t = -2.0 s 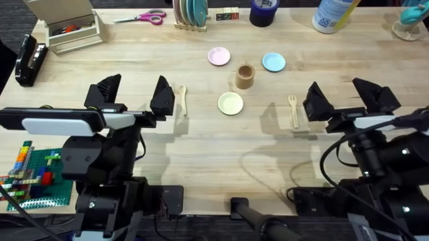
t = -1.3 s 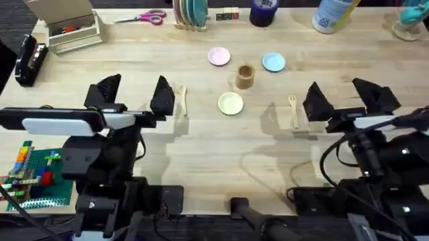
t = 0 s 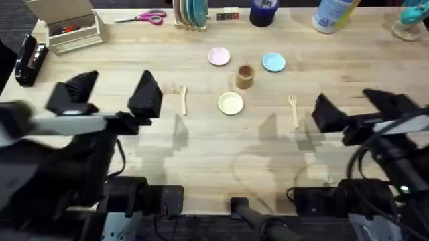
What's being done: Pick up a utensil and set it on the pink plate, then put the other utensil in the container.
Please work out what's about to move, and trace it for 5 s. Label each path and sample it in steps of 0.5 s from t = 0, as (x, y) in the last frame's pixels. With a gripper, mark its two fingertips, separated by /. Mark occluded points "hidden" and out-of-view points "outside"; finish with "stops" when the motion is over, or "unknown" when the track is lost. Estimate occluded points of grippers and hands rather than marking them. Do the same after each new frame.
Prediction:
left gripper: (97, 71)/(147, 70) (68, 68)/(130, 65) (78, 54)/(140, 54) (106, 59)/(162, 61) (127, 73)/(177, 68) (149, 84)/(192, 83) (163, 92)/(199, 92) (166, 98)/(198, 96) (167, 96)/(198, 94) (171, 98)/(194, 97) (176, 100)/(190, 99)
right gripper: (321, 94)/(364, 90) (345, 79)/(398, 75) (357, 75)/(411, 71) (342, 74)/(390, 71) (337, 72)/(383, 70) stops

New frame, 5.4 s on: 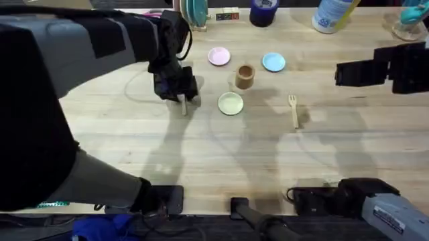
wooden spoon: (184, 100) (182, 97) (184, 83) (200, 36) (210, 31) (214, 39) (216, 49) (218, 53) stops
left gripper: (179, 101)/(187, 100) (178, 98)/(185, 97) (181, 83)/(187, 84) (198, 35)/(204, 37) (208, 30)/(215, 32) (211, 40)/(218, 42) (214, 51)/(220, 52) (214, 54)/(223, 55) (207, 53)/(227, 56) (197, 44)/(229, 49) (187, 39)/(222, 48)

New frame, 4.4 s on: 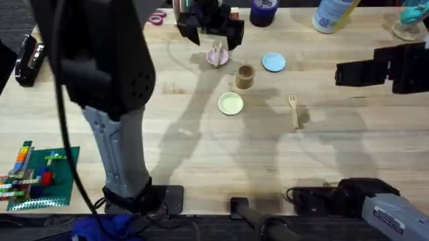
left gripper: (198, 45)/(231, 50) (189, 40)/(223, 49) (180, 35)/(216, 48) (148, 69)/(194, 83) (149, 84)/(197, 101) (161, 89)/(202, 120) (164, 84)/(203, 121) stops
right gripper: (337, 72)/(382, 70) (337, 72)/(382, 70) (337, 72)/(382, 70) (337, 72)/(382, 70) (334, 73)/(380, 71) (333, 82)/(376, 80) (325, 87)/(365, 86) (302, 98)/(337, 99) (281, 108)/(311, 110) (283, 109)/(307, 111) (284, 109)/(302, 112)

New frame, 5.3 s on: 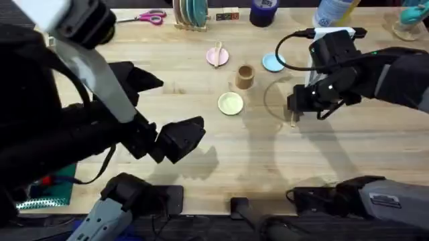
wooden fork: (294, 110) (293, 107) (290, 79) (282, 45) (268, 29) (254, 47) (247, 53) (243, 61) (239, 68) stops
right gripper: (290, 109)/(296, 111) (290, 105)/(296, 107) (287, 79)/(293, 78) (280, 48)/(285, 45) (266, 35)/(270, 31) (252, 52)/(256, 48) (245, 56)/(249, 52) (241, 63)/(245, 57) (237, 70)/(241, 62) (248, 59)/(258, 41) (259, 47)/(275, 19)

